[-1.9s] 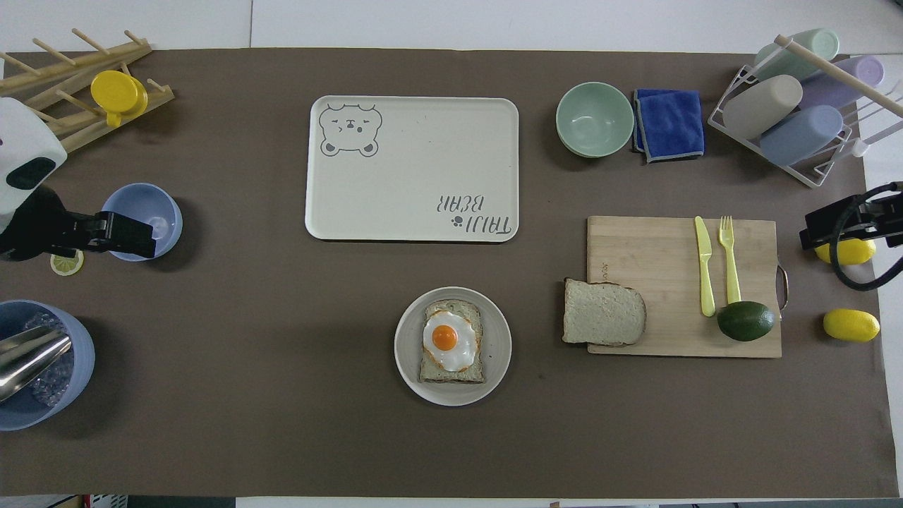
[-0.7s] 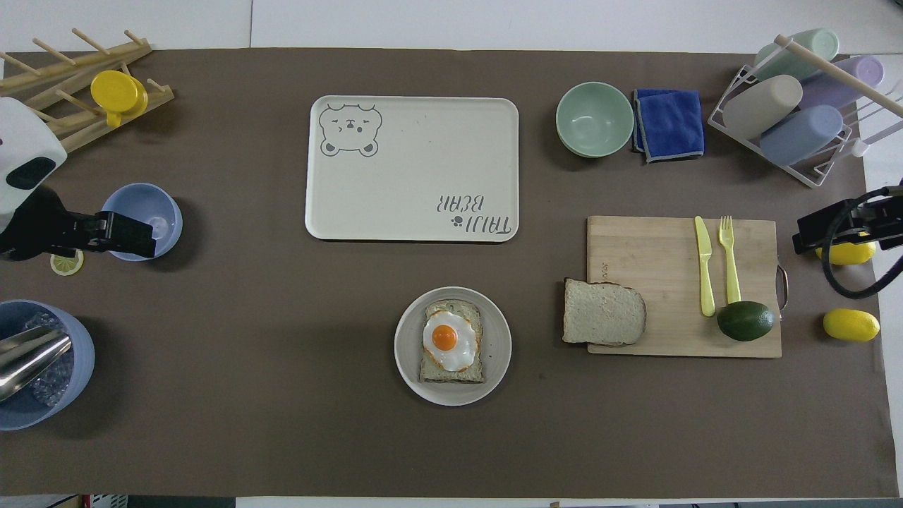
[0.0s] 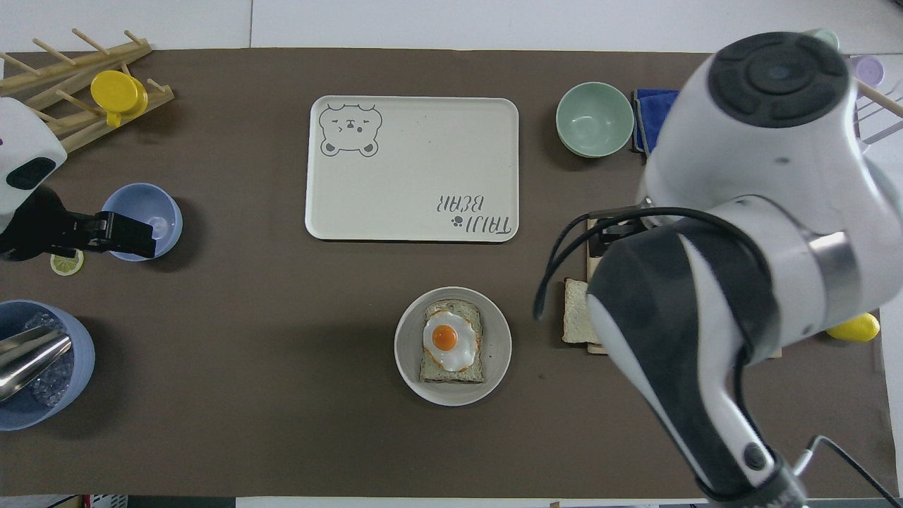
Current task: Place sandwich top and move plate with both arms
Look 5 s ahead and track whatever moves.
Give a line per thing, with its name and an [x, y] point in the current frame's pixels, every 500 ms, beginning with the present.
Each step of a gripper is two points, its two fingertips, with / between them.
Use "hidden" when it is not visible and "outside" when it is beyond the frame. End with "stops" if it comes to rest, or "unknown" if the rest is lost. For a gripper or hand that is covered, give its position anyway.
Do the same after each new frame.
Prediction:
plain bread slice: [604, 313] [604, 313] [604, 313] [604, 313] [604, 313] [604, 313] [605, 313] [572, 308] [487, 302] [463, 319] [456, 326]
robot's right gripper: [613, 257]/[548, 259] [545, 276]/[493, 272] [580, 298]/[530, 294] [597, 317]/[548, 316] [595, 322]/[557, 323] [598, 326]/[560, 328] [586, 328]/[570, 329] [545, 315]/[539, 316] [478, 322]/[473, 323] [437, 348]/[432, 349] [432, 347]/[420, 349]

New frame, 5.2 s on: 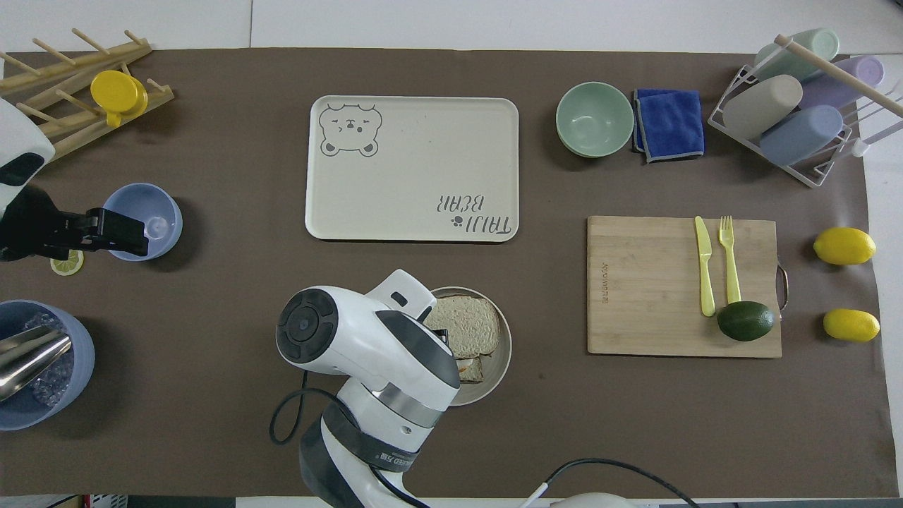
plain bread slice: [457, 326] [457, 327] [457, 327] [457, 327] [457, 327] [457, 327] [457, 327] [457, 327] [451, 315] [444, 299] [430, 269]
round white plate: [453, 346] [453, 346] [453, 346] [453, 346] [453, 346] [453, 346] [453, 346] [453, 346] [447, 335] [438, 320] [427, 292]
bread slice with fried egg: [451, 341] [451, 341] [451, 341] [451, 341] [451, 341] [451, 341] [451, 341] [451, 341] [446, 331] [438, 317] [427, 290]
robot's left gripper: [138, 244]/[62, 250] [157, 247]/[82, 256] [266, 285]/[202, 292] [370, 322]/[317, 327] [399, 325]/[357, 326] [408, 331]/[373, 330] [408, 336]/[382, 336] [405, 340]/[391, 340] [400, 341]/[397, 341] [386, 324]/[383, 324] [348, 255]/[346, 256]
robot's right gripper: [436, 338]/[406, 341] [553, 261]/[491, 251] [712, 250]/[635, 239] [830, 256]/[746, 246] [878, 256]/[796, 253] [890, 256]/[807, 252] [887, 259]/[804, 254] [884, 262]/[800, 258] stops

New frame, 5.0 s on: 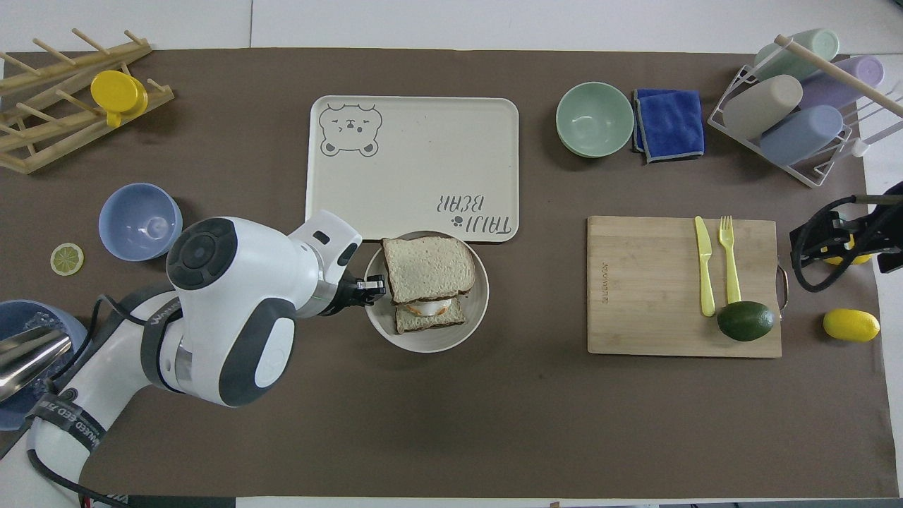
plain bread slice: [429, 268] [396, 154] [401, 137] [403, 136] stops
round white plate: [426, 291] [400, 176] [404, 158] [406, 157] [413, 161] stops
bread slice with fried egg: [426, 289] [400, 177] [404, 158] [406, 157] [413, 161] stops
robot's left gripper: [347, 252]/[344, 252] [341, 179]/[338, 180] [350, 168]/[348, 169] [361, 168]/[354, 171] [335, 140]/[292, 158] [216, 141]/[152, 158] [119, 213]/[39, 225] [139, 252]/[62, 262] [106, 216]/[26, 227] [109, 232]/[29, 241] [121, 239]/[44, 247]
robot's right gripper: [881, 263]/[798, 260] [881, 268]/[798, 264] [881, 268]/[798, 265] [882, 268]/[799, 265] [884, 268]/[800, 264] [883, 266]/[800, 263] [883, 262]/[799, 259] [883, 260]/[800, 257] [890, 247]/[805, 244] stops

